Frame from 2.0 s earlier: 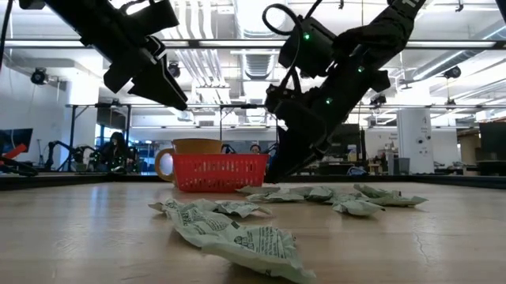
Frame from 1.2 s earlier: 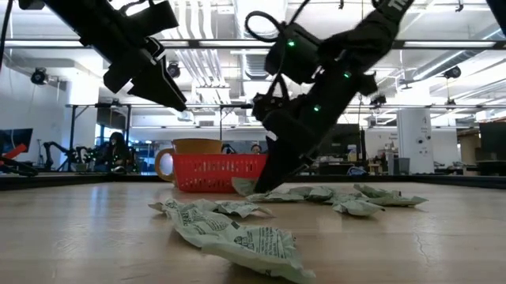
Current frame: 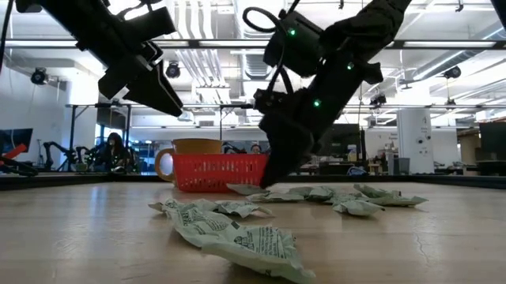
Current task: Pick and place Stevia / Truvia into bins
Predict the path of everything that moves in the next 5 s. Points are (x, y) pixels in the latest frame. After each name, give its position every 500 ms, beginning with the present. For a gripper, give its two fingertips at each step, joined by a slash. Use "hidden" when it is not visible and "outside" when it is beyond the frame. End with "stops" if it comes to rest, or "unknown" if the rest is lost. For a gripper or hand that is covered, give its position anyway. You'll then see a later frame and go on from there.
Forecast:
pale green sweetener packet: (248, 189) (250, 189) (267, 189) (278, 184) (275, 159) (236, 110) hidden hidden hidden hidden hidden
robot's left gripper: (180, 106)/(179, 112) (176, 112)/(175, 120) (177, 110)/(177, 118) (177, 111)/(176, 118) (177, 110)/(177, 118) (179, 109)/(178, 116) (178, 112)/(176, 119) (97, 138)/(65, 130) outside outside outside
robot's right gripper: (265, 186)/(269, 184) (256, 186)/(261, 185) (277, 195)/(281, 193) (293, 202)/(293, 201) (292, 158)/(292, 158) (239, 116)/(239, 116) (241, 137)/(244, 133) (293, 142)/(293, 137) (320, 126)/(319, 123) (324, 127)/(322, 125) (324, 128)/(322, 125)

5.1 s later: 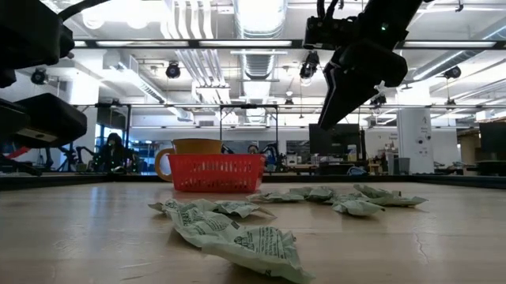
pale green sweetener packet: hidden (13, 163) (91, 152) (169, 141) (201, 142) (202, 152) stops
pale green sweetener packet: (376, 192) (376, 192) (376, 192) (376, 192) (376, 192) (376, 192) (378, 194) (381, 195) (376, 195) (378, 192) (364, 189)
pale green sweetener packet: (346, 199) (346, 199) (346, 199) (346, 199) (346, 199) (346, 199) (346, 199) (346, 199) (344, 198) (341, 196) (331, 195)
pale green sweetener packet: (320, 194) (320, 194) (320, 194) (320, 194) (320, 194) (320, 194) (320, 192) (318, 193) (317, 196) (318, 197) (308, 198)
robot's left gripper: outside (51, 156)/(51, 156) (190, 78)/(190, 78) (212, 127)/(212, 127) (210, 127)/(210, 130) (195, 127)/(192, 137) (180, 131)/(173, 138) (175, 132)/(168, 140) stops
robot's right gripper: (324, 128)/(322, 125) (324, 127)/(322, 125) (324, 127)/(322, 125) (324, 128)/(323, 126) (339, 143)/(337, 142) (365, 155)/(363, 156) (374, 182)/(370, 182) (376, 191)/(374, 191) (372, 190)/(372, 190) (370, 204)/(367, 201) (359, 192)/(358, 192)

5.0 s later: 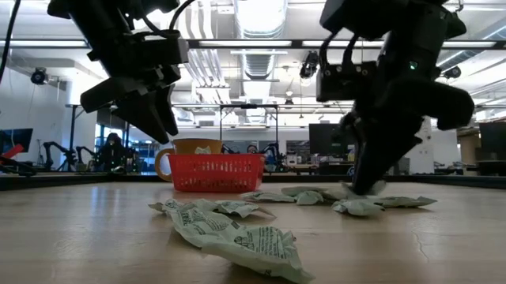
pale green sweetener packet: (364, 189) (318, 117) (301, 85) (281, 79) (263, 99) (249, 130) hidden hidden hidden hidden hidden
pale green sweetener packet: (186, 207) (186, 207) (186, 207) (186, 207) (186, 207) (186, 207) (186, 207) (186, 207) (186, 207) (183, 206) (186, 184)
robot's left gripper: (174, 133)/(167, 140) (171, 132)/(163, 139) (171, 108)/(161, 113) outside outside outside (151, 15)/(134, 18) (164, 90)/(135, 95) (184, 185)/(160, 196) (171, 207)/(150, 216) (157, 205)/(157, 206)
robot's right gripper: (359, 192)/(358, 192) (314, 118)/(314, 118) (298, 92)/(298, 92) (270, 76)/(270, 76) (258, 95)/(258, 95) (246, 129)/(247, 129) (251, 127)/(252, 128) (295, 142)/(291, 143) (300, 146)/(296, 147) (300, 147)/(297, 148) (314, 157)/(312, 159)

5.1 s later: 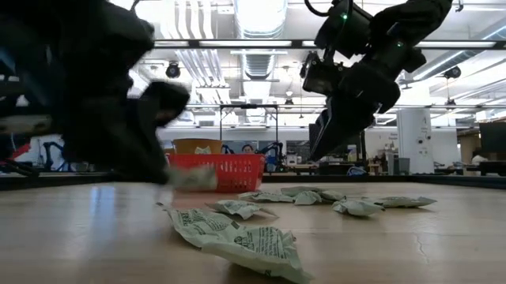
pale green sweetener packet: (187, 178) (204, 114) (205, 141) (207, 163) stops
robot's left gripper: (169, 182)/(169, 182) (194, 118)/(194, 118) (198, 138)/(198, 140) (196, 136)/(197, 148) (195, 120)/(195, 131) (188, 80)/(185, 86) (186, 79)/(182, 85) (185, 82)/(181, 88) (183, 85)/(178, 87) (185, 116)/(177, 117) (239, 147)/(237, 155)
robot's right gripper: (316, 157)/(313, 159) (304, 169)/(302, 171) (299, 164)/(298, 166) (310, 173)/(306, 176) (310, 182)/(306, 185) (308, 197)/(304, 198) (303, 187)/(303, 187) (267, 127)/(267, 127) (253, 125)/(253, 125) (252, 127)/(254, 125) (290, 150)/(290, 147)

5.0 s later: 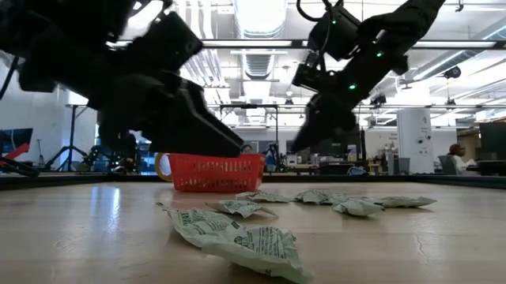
pale green sweetener packet: (263, 196) (263, 196) (264, 196) (264, 190) (255, 164) (231, 147) (208, 145) (207, 151) stops
robot's left gripper: (239, 147)/(237, 155) (238, 182)/(237, 188) (241, 199)/(239, 204) (239, 201)/(239, 201) (238, 168)/(238, 168) (219, 126)/(219, 126) (203, 141)/(203, 141) (199, 138)/(202, 146) (196, 122)/(197, 130) (191, 119)/(191, 128) (191, 119)/(191, 127)
robot's right gripper: (290, 150)/(290, 147) (318, 160)/(317, 160) (320, 159)/(319, 160) (320, 160)/(319, 160) (322, 161)/(320, 161) (321, 162)/(320, 162) (321, 162)/(320, 162) (309, 157)/(304, 161) (308, 170)/(303, 174) (330, 186)/(326, 190) (337, 196)/(332, 198)

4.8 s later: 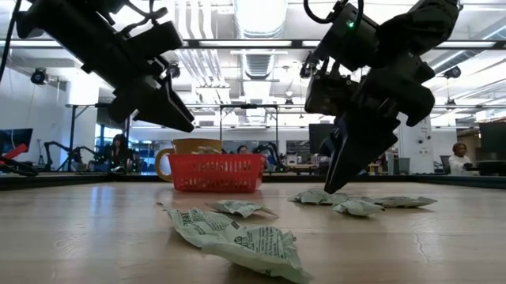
pale green sweetener packet: (334, 198) (330, 197) (313, 170) (296, 143) hidden hidden hidden hidden hidden hidden hidden
pale green sweetener packet: (240, 208) (240, 208) (240, 208) (240, 208) (240, 208) (240, 208) (240, 208) (242, 208) (244, 208) (242, 188) (238, 153)
pale green sweetener packet: (311, 196) (304, 194) (298, 195) (293, 196) stops
robot's left gripper: (191, 119)/(191, 127) (189, 121)/(189, 129) (188, 123)/(188, 131) (188, 126)/(188, 133) (187, 133)/(186, 137) (192, 125)/(189, 127) (191, 128)/(189, 129) (214, 157)/(200, 162) (239, 202)/(223, 213) (224, 210)/(223, 211) (228, 143)/(228, 144)
robot's right gripper: (334, 187)/(329, 191) (335, 204)/(331, 205) (329, 197)/(329, 197) (303, 138)/(303, 138) (272, 107)/(272, 107) (258, 135)/(258, 135) (252, 136)/(254, 135) (264, 129)/(265, 126) (286, 140)/(285, 138) (295, 148)/(294, 145) (334, 172)/(332, 169)

